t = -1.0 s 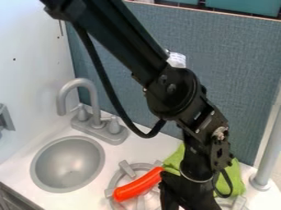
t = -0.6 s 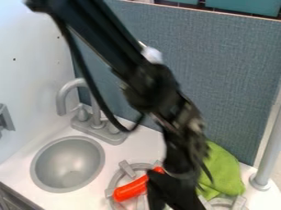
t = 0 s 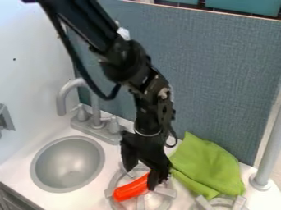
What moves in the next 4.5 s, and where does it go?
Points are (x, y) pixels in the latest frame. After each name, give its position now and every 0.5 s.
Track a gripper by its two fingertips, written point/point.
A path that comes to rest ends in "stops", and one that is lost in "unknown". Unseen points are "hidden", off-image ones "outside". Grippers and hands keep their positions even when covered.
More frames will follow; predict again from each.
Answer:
orange-red toy sausage: (139, 185) (139, 185) (137, 185) (136, 185) (164, 190) (200, 198) (222, 202) hidden (230, 208) (230, 208)
black robot gripper: (128, 170)/(151, 189) (129, 170)/(149, 188) (127, 177)/(144, 192) (124, 183)/(138, 196) (151, 192)/(166, 201) (185, 202)/(202, 207) (208, 208)/(227, 208) (215, 208)/(233, 208) (206, 208)/(233, 208) (189, 208)/(223, 208)

